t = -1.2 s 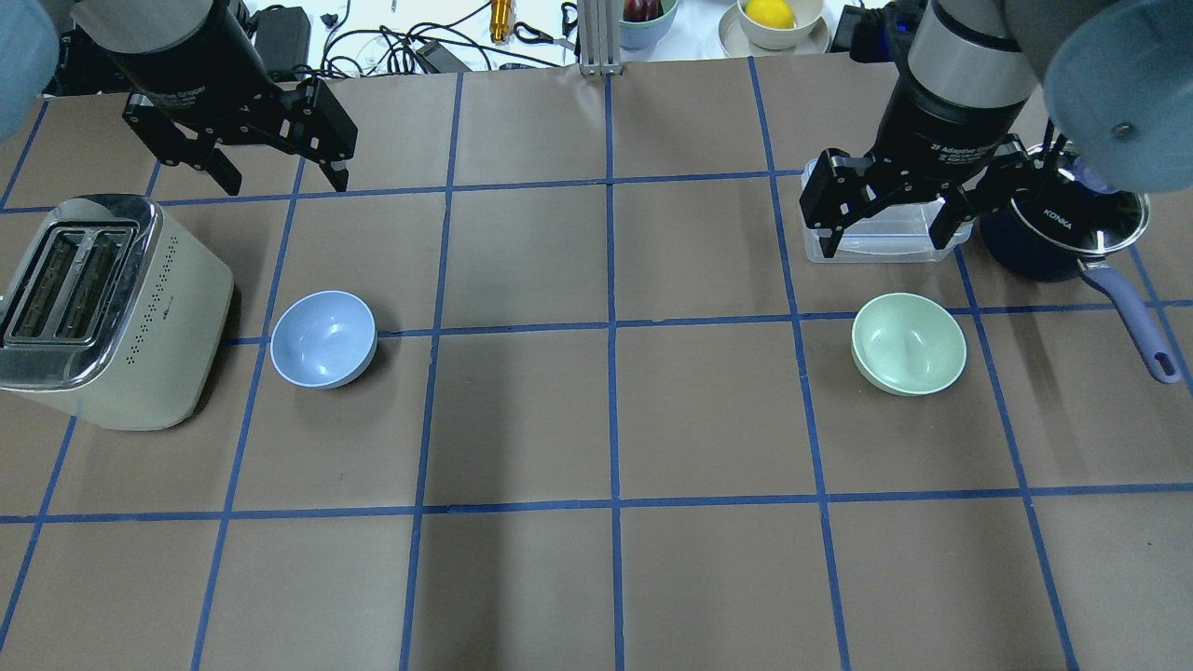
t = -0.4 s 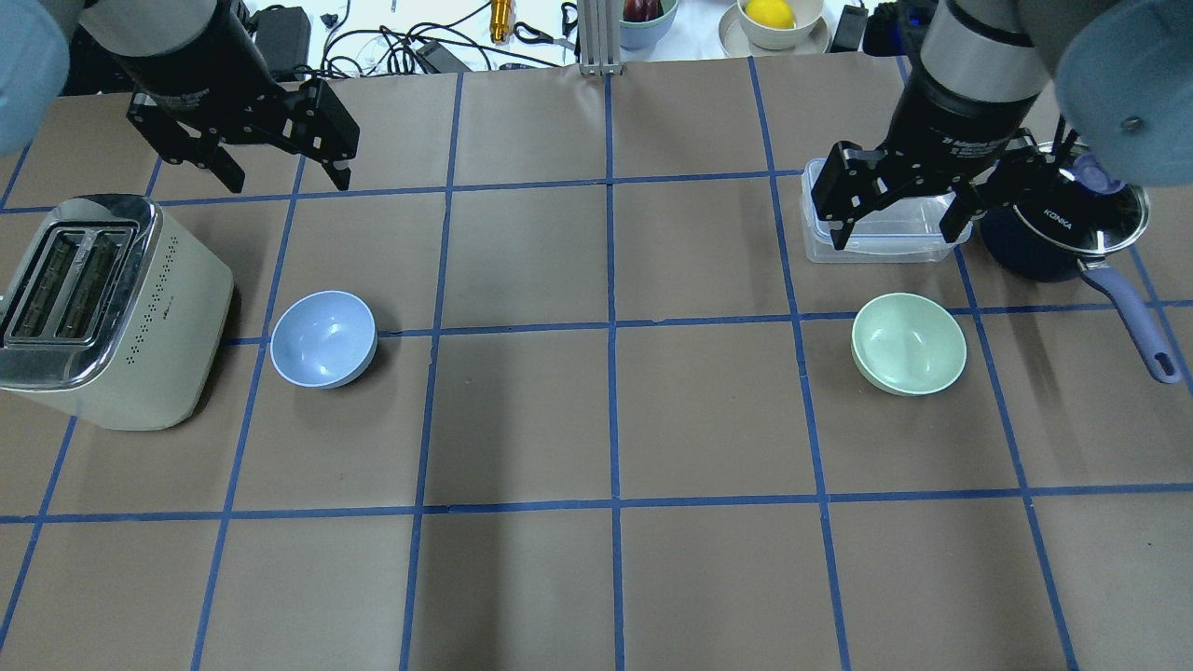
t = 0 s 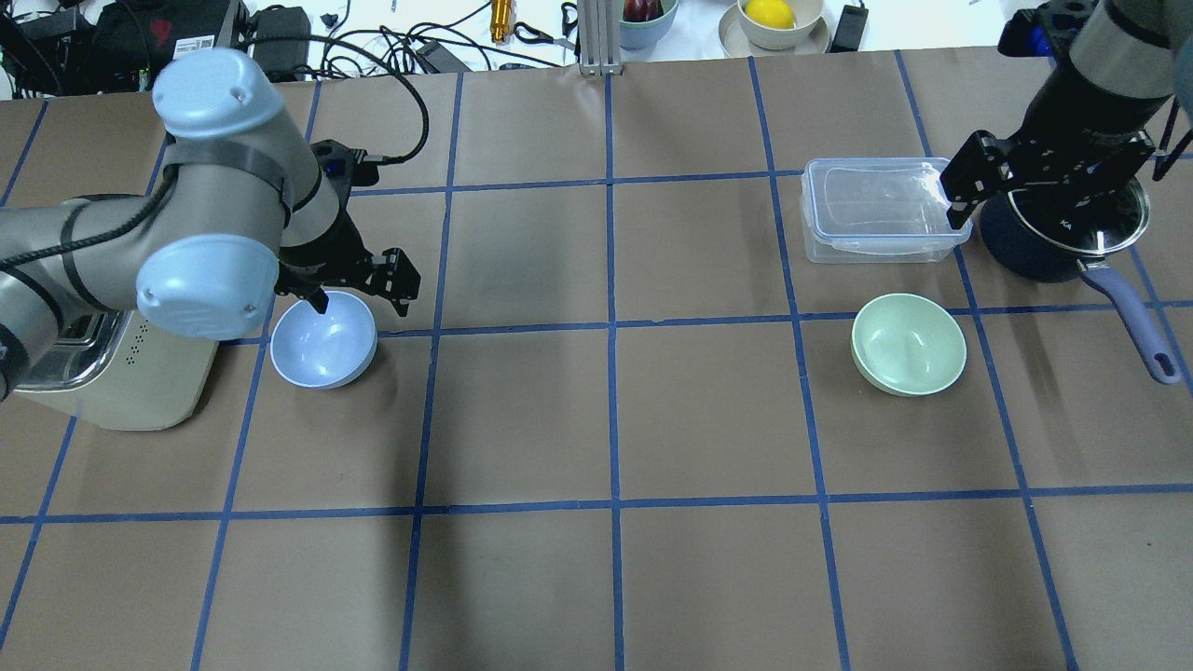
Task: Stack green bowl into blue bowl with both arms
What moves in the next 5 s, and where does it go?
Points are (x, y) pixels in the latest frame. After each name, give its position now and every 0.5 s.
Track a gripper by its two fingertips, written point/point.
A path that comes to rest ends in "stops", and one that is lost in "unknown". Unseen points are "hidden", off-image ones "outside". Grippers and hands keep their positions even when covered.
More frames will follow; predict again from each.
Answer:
blue bowl: (322, 339) (322, 339) (370, 320) (427, 296) (488, 284) (569, 313) (596, 322) stops
green bowl: (908, 345) (908, 345) (907, 345) (907, 345) (909, 336) (921, 295) (899, 261) (816, 245) (682, 258) (610, 283) (595, 306)
robot's left gripper: (327, 304)/(401, 306) (329, 335)/(396, 339) (349, 345)/(396, 349) (394, 324)/(397, 324) (550, 273)/(553, 273) (632, 306)/(636, 306) (638, 300)/(653, 299) (523, 208)/(585, 208) (299, 177)/(383, 180) (253, 212)/(345, 215) (260, 218)/(354, 219)
robot's right gripper: (952, 223)/(1042, 220) (952, 266)/(1028, 264) (925, 317)/(992, 313) (917, 343)/(971, 340) (940, 349)/(945, 349) (959, 309)/(963, 309) (949, 269)/(954, 269) (870, 252)/(874, 252) (731, 267)/(735, 267) (644, 295)/(648, 296) (632, 304)/(651, 305)

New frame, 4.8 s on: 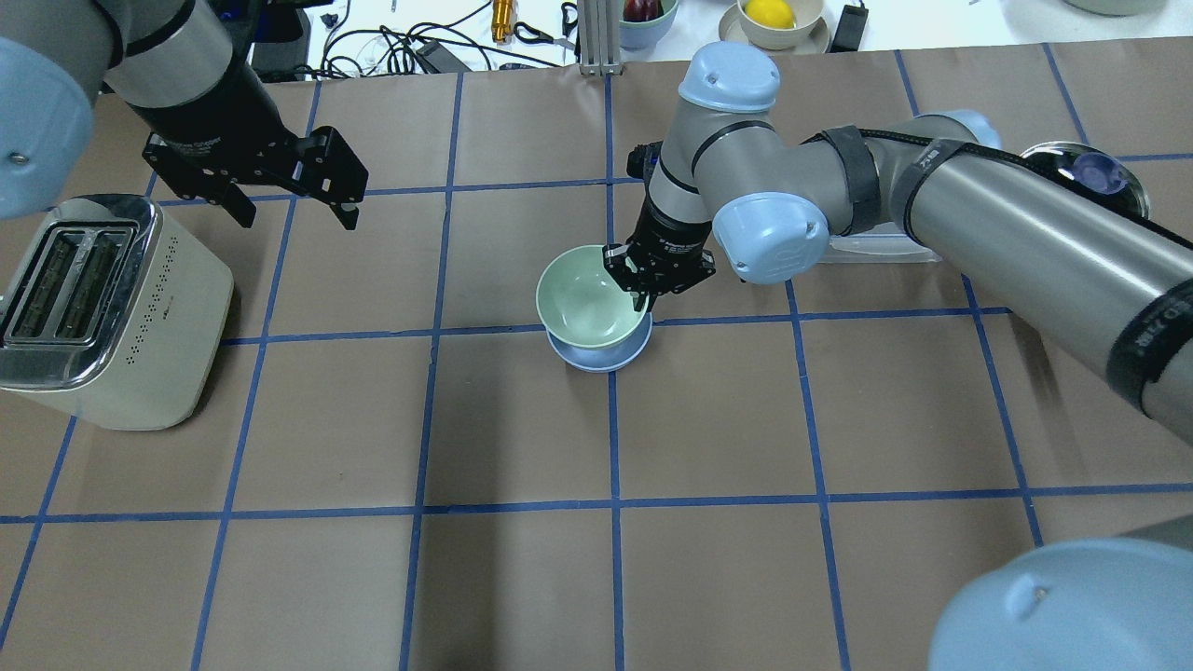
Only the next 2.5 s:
robot's right gripper: (637, 304)/(642, 304) (631, 279)/(683, 285) (730, 218)/(808, 231) (801, 223)/(895, 228) (818, 239)/(918, 243) (823, 237)/(925, 241)

